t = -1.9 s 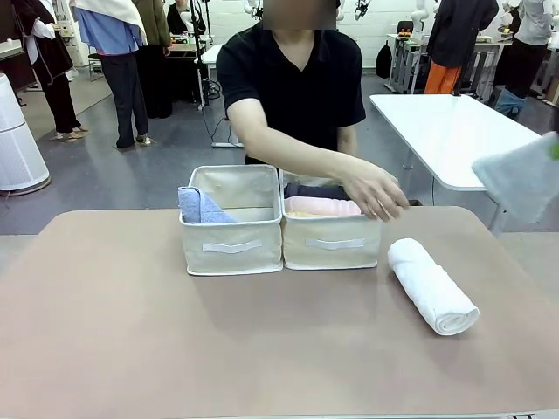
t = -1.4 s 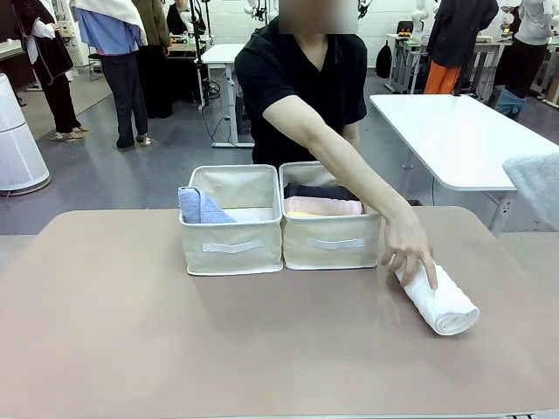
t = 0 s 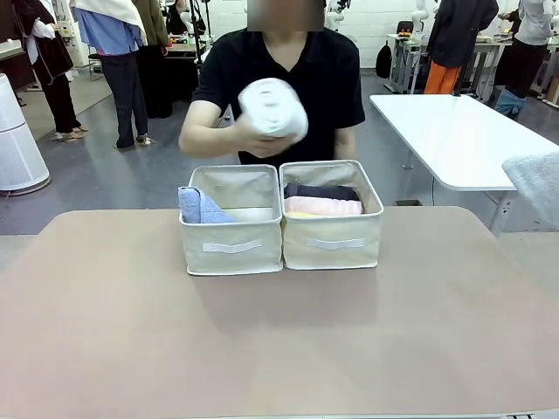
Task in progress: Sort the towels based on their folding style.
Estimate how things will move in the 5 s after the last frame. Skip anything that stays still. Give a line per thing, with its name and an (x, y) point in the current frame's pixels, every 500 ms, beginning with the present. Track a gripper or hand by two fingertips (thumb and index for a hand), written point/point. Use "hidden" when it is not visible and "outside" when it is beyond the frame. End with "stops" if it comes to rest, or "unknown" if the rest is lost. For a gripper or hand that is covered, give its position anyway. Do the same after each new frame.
light green triangular towel: (545, 185) (545, 185) (545, 185) (545, 185) (531, 160) (508, 140) (486, 121) (412, 124) (325, 133) (238, 142) (238, 148)
white rolled towel: (273, 111) (301, 151) (329, 191) (328, 204) stops
human hand: (245, 116)/(295, 137) (284, 145)/(324, 163) (322, 175)/(352, 189) (327, 194)/(351, 215) (318, 172)/(335, 171) outside outside outside outside outside outside
robot's right gripper: outside outside outside outside outside (539, 83)/(531, 88) (527, 93)/(519, 98) (491, 88)/(484, 93) (285, 104)/(279, 109) (260, 119)/(254, 123) (259, 119)/(253, 124)

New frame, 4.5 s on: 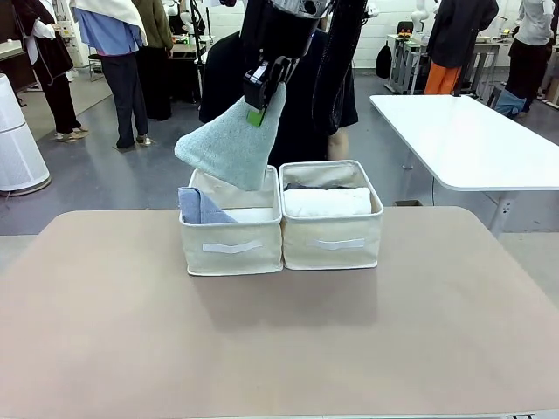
light green triangular towel: (238, 142) (238, 148) (237, 154) (235, 153) (231, 144) (230, 147) (233, 159) (238, 170) (242, 177) (245, 183) (244, 189)
robot's right gripper: (260, 119)/(254, 123) (259, 119)/(253, 124) (244, 131)/(240, 135) (249, 124)/(248, 128) (240, 122)/(239, 127) (247, 117)/(246, 122) (249, 136)/(249, 141) (254, 148)/(254, 152) (258, 158)/(257, 162) (258, 159)/(257, 164) (257, 165)/(256, 169)

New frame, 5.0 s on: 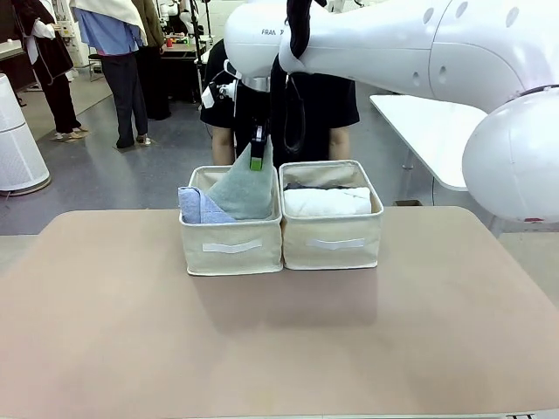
light green triangular towel: (244, 189) (246, 201) (247, 208) (249, 211) (249, 212) (249, 212) (249, 212) (249, 210) stops
robot's right gripper: (257, 165)/(256, 169) (256, 184)/(256, 188) (256, 195)/(256, 199) (257, 201)/(257, 205) (258, 206)/(257, 210) (257, 200)/(256, 212) (257, 196)/(256, 213) (257, 192)/(255, 210) (259, 163)/(257, 181) (270, 147)/(266, 163) (332, 134)/(321, 151)

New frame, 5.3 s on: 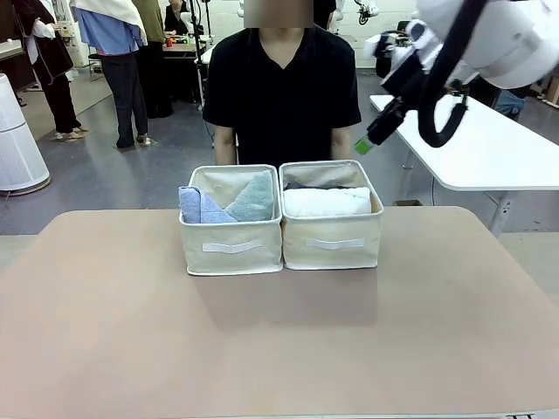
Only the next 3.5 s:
robot's right gripper: (370, 134)/(358, 151) (380, 133)/(367, 150) (380, 133)/(368, 149) (455, 105)/(461, 124) (544, 60)/outside outside outside outside

